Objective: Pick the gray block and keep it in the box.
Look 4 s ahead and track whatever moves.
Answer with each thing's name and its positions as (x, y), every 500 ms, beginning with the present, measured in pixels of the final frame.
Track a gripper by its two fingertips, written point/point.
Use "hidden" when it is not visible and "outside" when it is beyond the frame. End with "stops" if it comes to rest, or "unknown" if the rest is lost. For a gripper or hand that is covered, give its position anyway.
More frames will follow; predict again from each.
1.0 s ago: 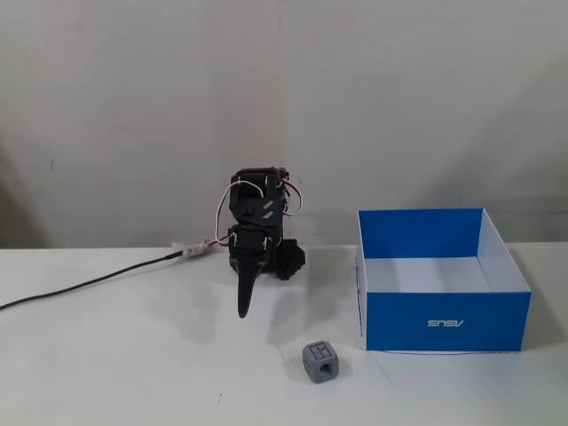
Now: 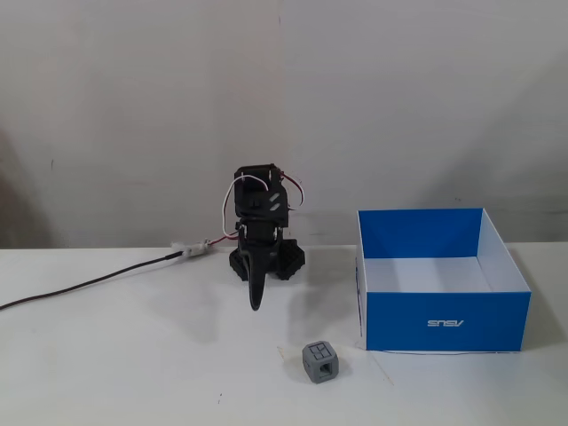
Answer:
gray block: (320, 362) (320, 362) (320, 362) (320, 362) (306, 332) (343, 266) (406, 219) hidden hidden
gripper: (261, 307)/(261, 307) (296, 247)/(296, 247) (324, 310)/(339, 324) (325, 351)/(341, 381) (315, 354)/(318, 362) (345, 253)/(351, 254) (416, 222)/(426, 220) (414, 225)/(428, 223) (270, 253)/(270, 253)

